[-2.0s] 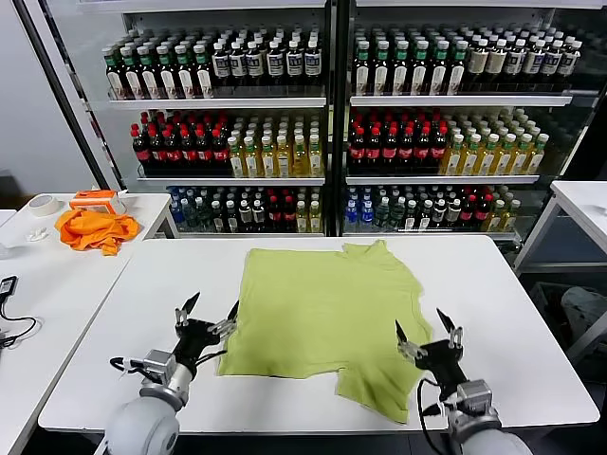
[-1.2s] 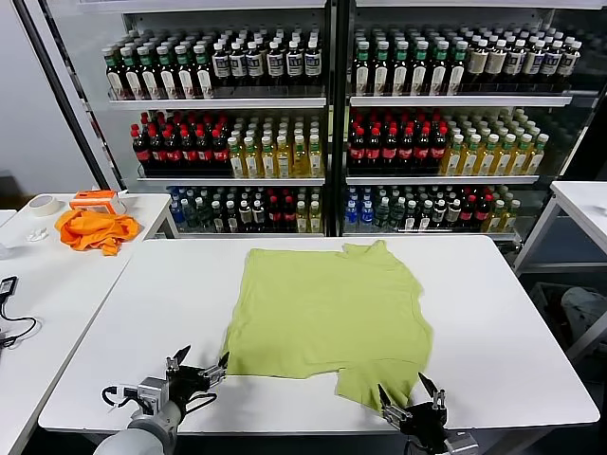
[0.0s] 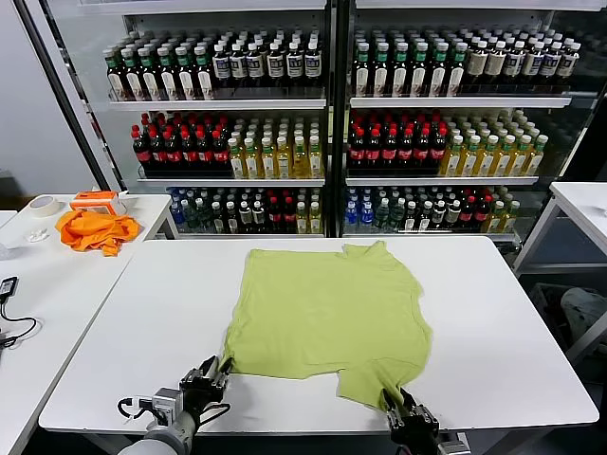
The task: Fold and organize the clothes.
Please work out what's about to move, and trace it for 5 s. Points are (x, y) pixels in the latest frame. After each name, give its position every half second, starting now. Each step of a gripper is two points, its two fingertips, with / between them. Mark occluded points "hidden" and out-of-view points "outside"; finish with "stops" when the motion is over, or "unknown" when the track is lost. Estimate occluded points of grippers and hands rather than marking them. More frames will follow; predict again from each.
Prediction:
light green T-shirt: (329, 317) (329, 317) (330, 325) (329, 331) (330, 325) (329, 315) (329, 313) (329, 313) (329, 316) (328, 319) (326, 327)
robot's left gripper: (216, 362)/(228, 364) (225, 362)/(227, 362) (218, 363)/(220, 364) (212, 370)/(214, 370) (224, 338)/(226, 339) (229, 319)/(231, 319) (224, 312)/(231, 313) (207, 313)/(233, 318) (218, 334)/(245, 340) (232, 343)/(240, 345) (223, 353)/(225, 354)
robot's right gripper: (398, 395)/(390, 396) (396, 387)/(393, 387) (411, 389)/(408, 390) (413, 384)/(410, 384) (409, 346)/(406, 347) (408, 333)/(405, 334) (412, 332)/(402, 333) (443, 341)/(410, 345) (442, 358)/(415, 360) (429, 362)/(423, 362) (431, 381)/(428, 381)

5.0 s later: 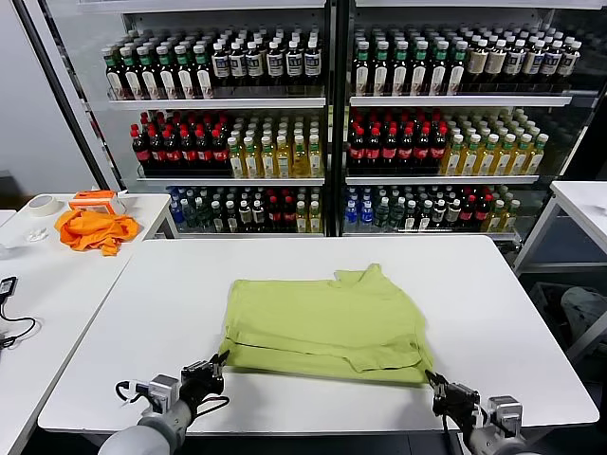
light green T-shirt: (326, 327) (322, 347) (321, 350) (321, 350) (321, 350) (321, 350) (320, 349) (318, 348) (318, 349) (318, 355) (317, 359)
robot's left gripper: (223, 353)/(225, 354) (213, 375)/(216, 375) (197, 353)/(220, 360) (201, 318)/(235, 328) (208, 297)/(239, 304) (208, 294)/(237, 300) (215, 295)/(238, 299) (227, 297)/(232, 298) (227, 297)/(228, 298) (224, 303)/(226, 303) (227, 314)/(229, 314)
robot's right gripper: (431, 381)/(428, 381) (432, 398)/(426, 399) (452, 358)/(420, 363) (431, 298)/(393, 301) (398, 280)/(366, 281) (388, 280)/(358, 281) (382, 283)/(357, 284) (372, 283)/(366, 283) (375, 275)/(373, 275) (385, 293)/(383, 293) (388, 314)/(386, 314)

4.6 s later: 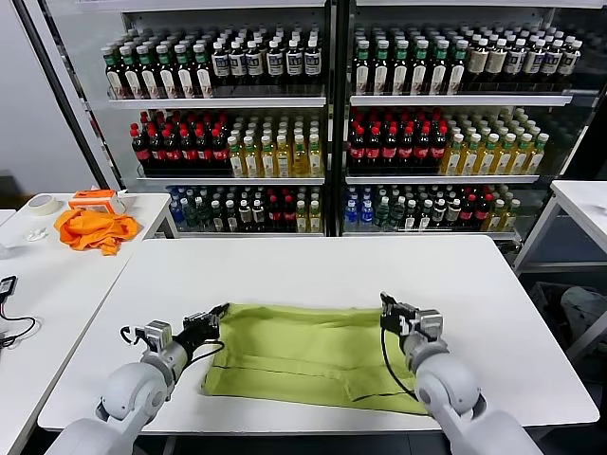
light green T-shirt: (318, 356) (317, 360) (316, 364) (316, 365) (316, 365) (316, 365) (316, 365) (318, 366) (284, 363) (227, 359) (216, 357)
robot's left gripper: (225, 305)/(227, 305) (228, 316)/(229, 317) (225, 326)/(227, 327) (222, 331)/(224, 332) (222, 338)/(224, 338) (208, 330)/(225, 333) (203, 342)/(238, 344) (218, 351)/(235, 350) (220, 347)/(222, 347) (145, 332)/(148, 332) (125, 313)/(128, 314)
robot's right gripper: (385, 298)/(382, 298) (389, 317)/(387, 317) (388, 329)/(385, 329) (392, 334)/(389, 335) (390, 344)/(387, 344) (410, 342)/(390, 347) (442, 337)/(400, 345) (449, 337)/(407, 343) (456, 336)/(412, 343) (455, 329)/(412, 336) (458, 328)/(415, 335)

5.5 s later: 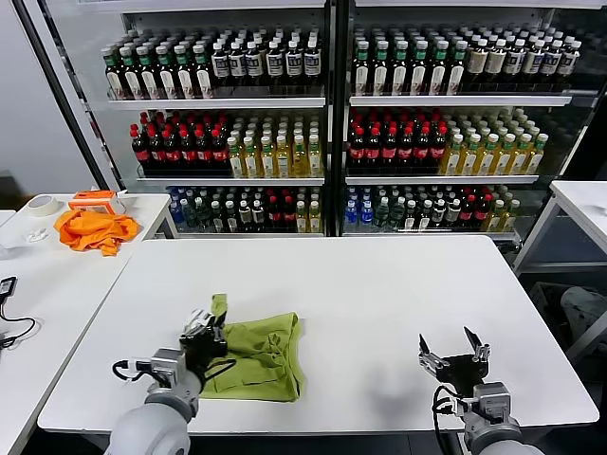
light green T-shirt: (242, 356) (247, 357) (248, 359) (248, 359) (249, 359) (249, 359) (231, 354) (188, 342) (144, 330) (197, 341) (246, 333)
robot's left gripper: (217, 314)/(219, 314) (256, 319)/(259, 320) (274, 323)/(281, 324) (230, 312)/(260, 315) (182, 344)/(220, 345) (190, 347)/(221, 347) (207, 349)/(216, 349) (172, 326)/(175, 326) (103, 291)/(107, 292) (220, 317)/(222, 318) (276, 308)/(278, 308)
robot's right gripper: (466, 330)/(423, 336) (465, 330)/(422, 336) (465, 331)/(422, 337) (460, 325)/(418, 331) (459, 321)/(417, 328) (466, 324)/(422, 331) (465, 323)/(422, 329) (457, 320)/(415, 327) (456, 319)/(414, 326) (455, 317)/(413, 324) (459, 313)/(416, 321)

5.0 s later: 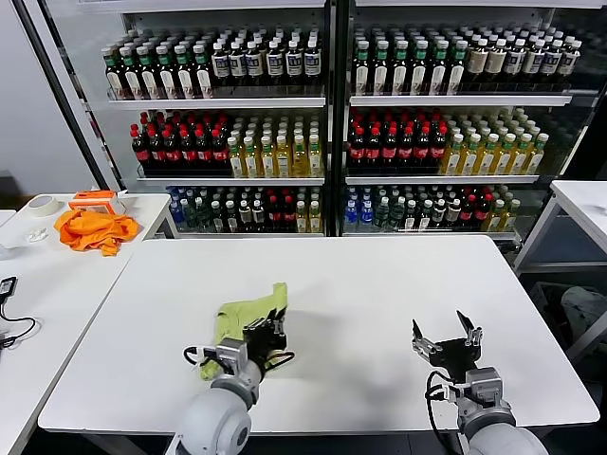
light green T-shirt: (246, 333) (271, 340) (271, 340) (271, 340) (281, 340) (297, 339) (312, 338) (325, 338) (338, 337) stops
robot's left gripper: (276, 308)/(278, 308) (268, 279)/(289, 282) (200, 269)/(239, 279) (190, 276)/(230, 287) (187, 281)/(227, 291) (184, 285)/(224, 294) (196, 282)/(236, 293) (206, 284)/(246, 296) (213, 279)/(253, 292) stops
robot's right gripper: (459, 313)/(416, 321) (449, 310)/(408, 319) (380, 326)/(344, 334) (345, 335)/(311, 341) (326, 340)/(310, 341) (322, 336)/(319, 336) (368, 322)/(365, 323) (400, 323)/(387, 324) (454, 296)/(418, 301) (475, 282)/(435, 287) (480, 276)/(439, 282)

